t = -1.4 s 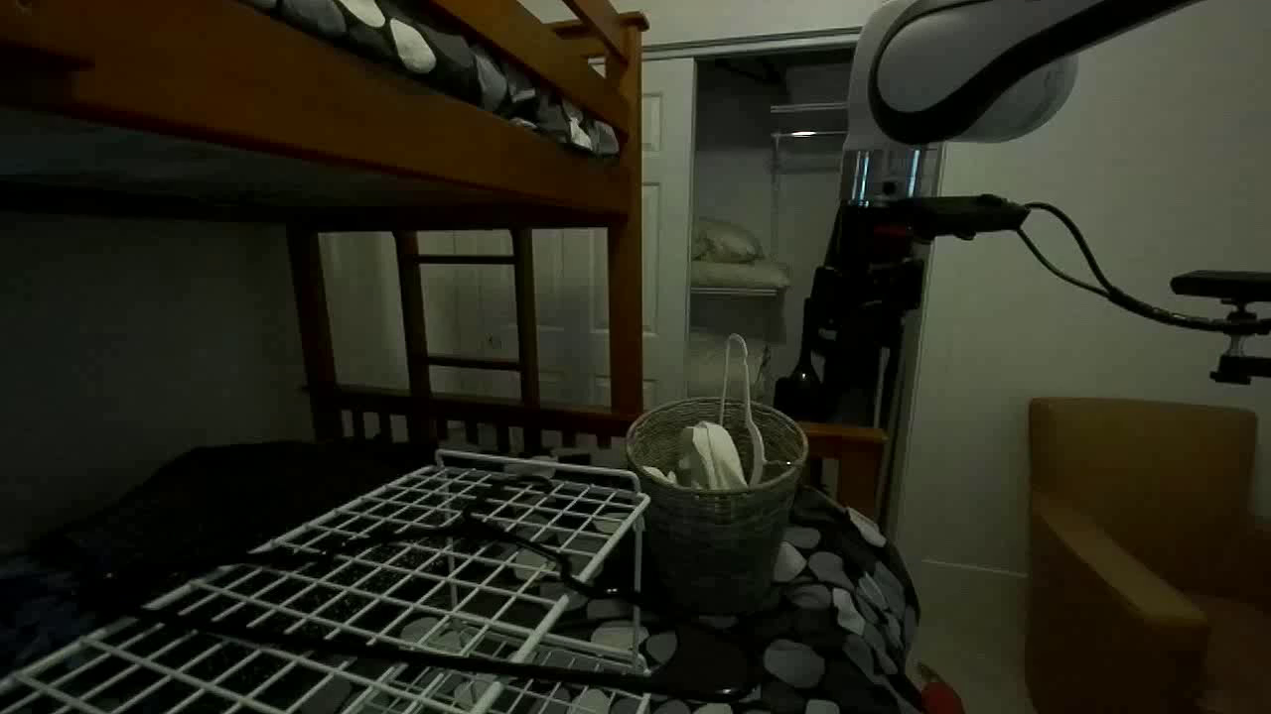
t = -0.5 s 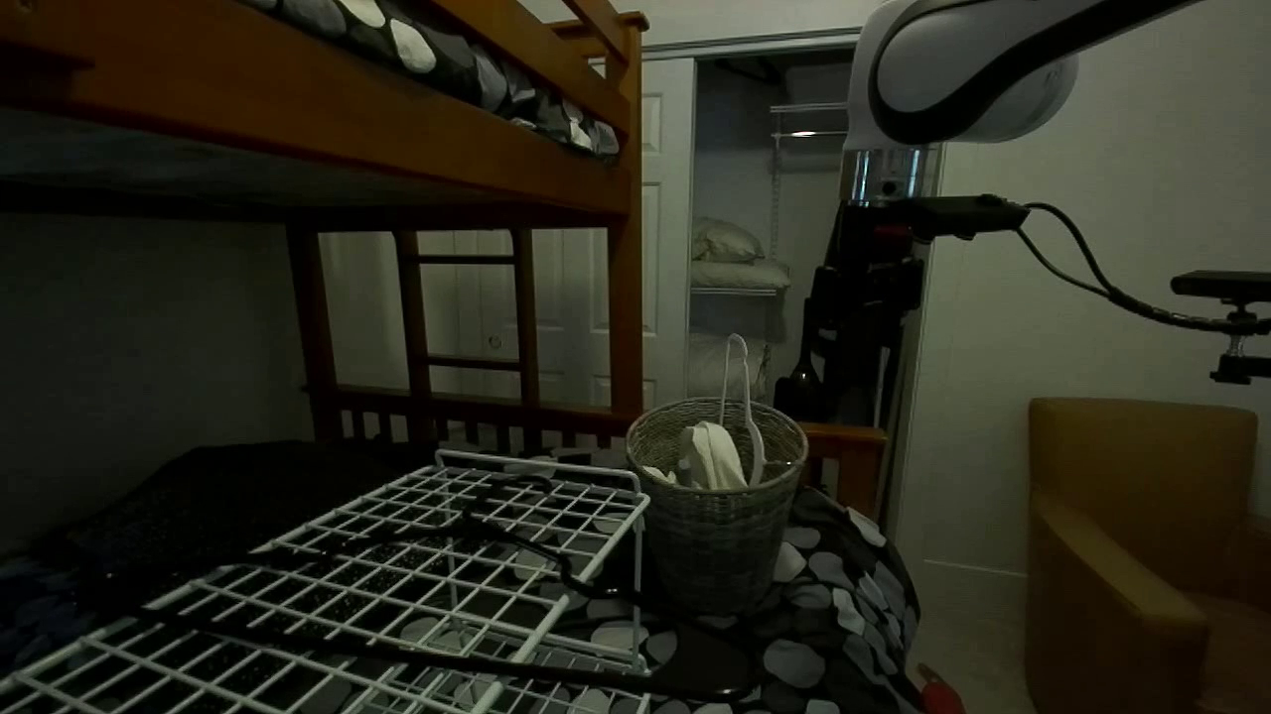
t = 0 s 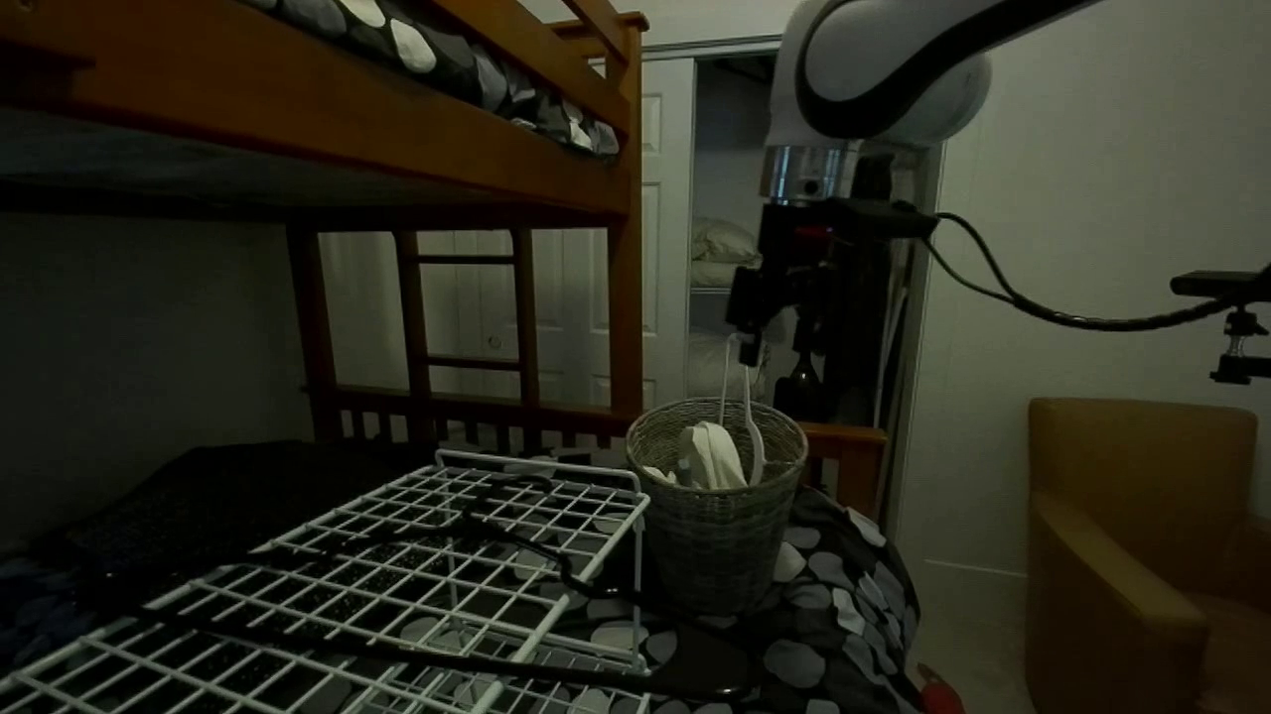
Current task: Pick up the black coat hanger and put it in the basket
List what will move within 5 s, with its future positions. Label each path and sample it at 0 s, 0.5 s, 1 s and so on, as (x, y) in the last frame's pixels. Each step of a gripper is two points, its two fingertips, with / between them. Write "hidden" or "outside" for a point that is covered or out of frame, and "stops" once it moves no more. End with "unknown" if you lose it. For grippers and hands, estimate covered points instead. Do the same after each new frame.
gripper: (804, 352)/(756, 365) (657, 373)/(595, 386) (620, 365)/(548, 377) (581, 407)/(481, 426) (627, 460)/(490, 483) (626, 456)/(496, 484) (620, 452)/(509, 469) (653, 482)/(559, 501) (631, 492)/(556, 509) (599, 507)/(541, 526) (565, 516)/(489, 546)

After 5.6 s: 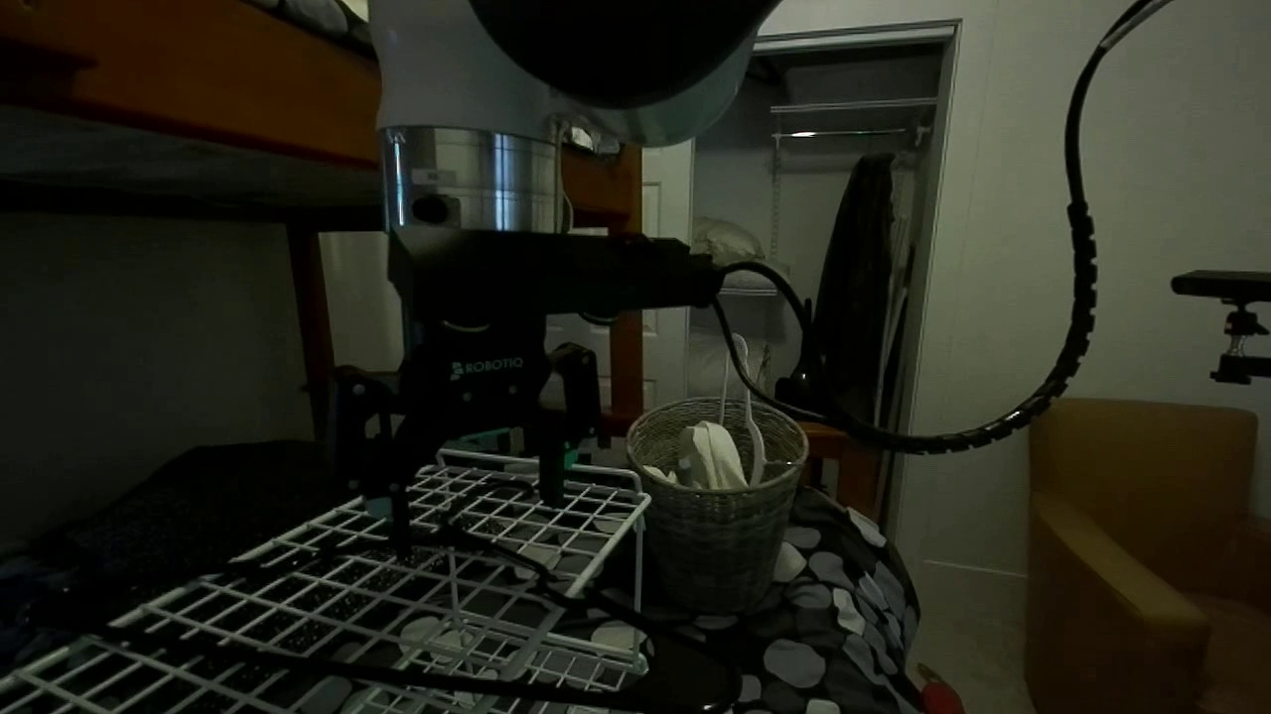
black coat hanger: (393, 605) (393, 605) (393, 605) (392, 605) (383, 577) (396, 521) (519, 446) (639, 370) (727, 315) (781, 305) (835, 315)
gripper: (546, 498)/(411, 540) (566, 496)/(447, 534) (553, 526)/(470, 557) (517, 553)/(500, 560) (509, 543)/(500, 546) (502, 448)/(492, 451) (664, 400)/(655, 400) (680, 368)/(672, 366) (802, 321)/(796, 319) (819, 318)/(813, 315) (884, 326)/(879, 325)

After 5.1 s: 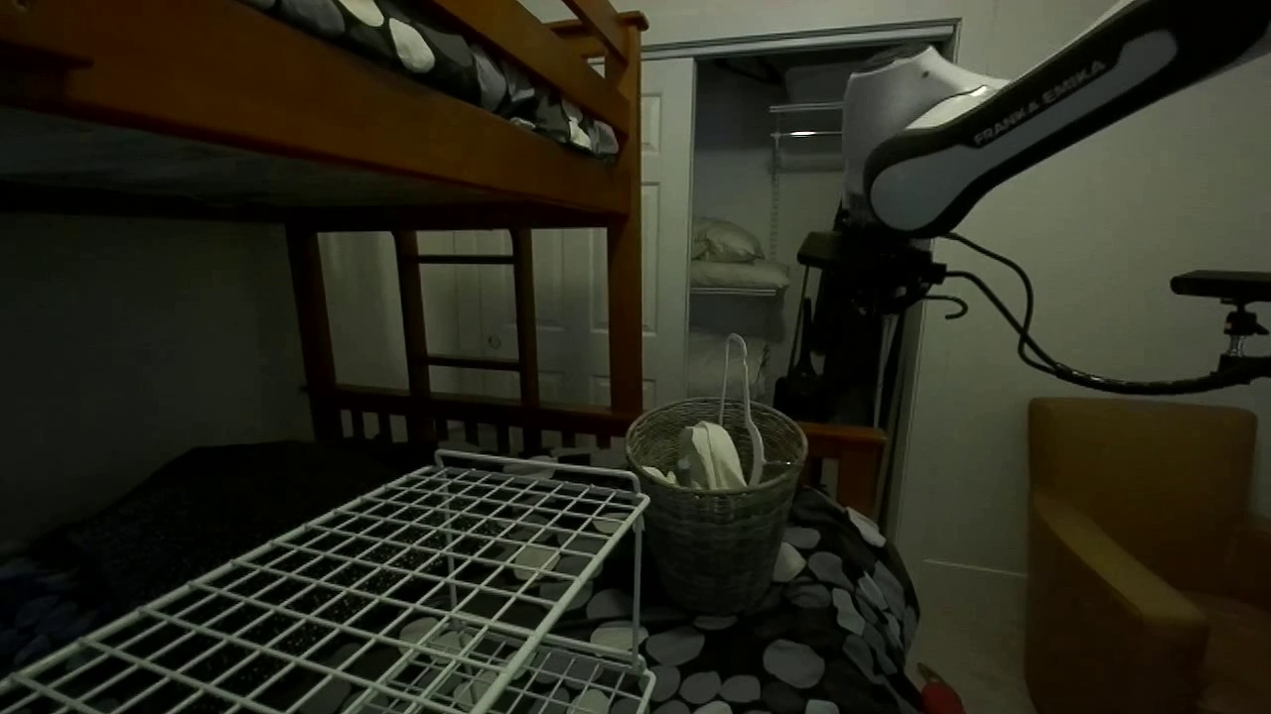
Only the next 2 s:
black coat hanger: (850, 317) (835, 310) (803, 331) (770, 355) (737, 379)
gripper: (879, 328)/(874, 327) (870, 323)/(865, 323) (818, 326)/(813, 327) (789, 325)/(785, 326) (756, 351)/(752, 353)

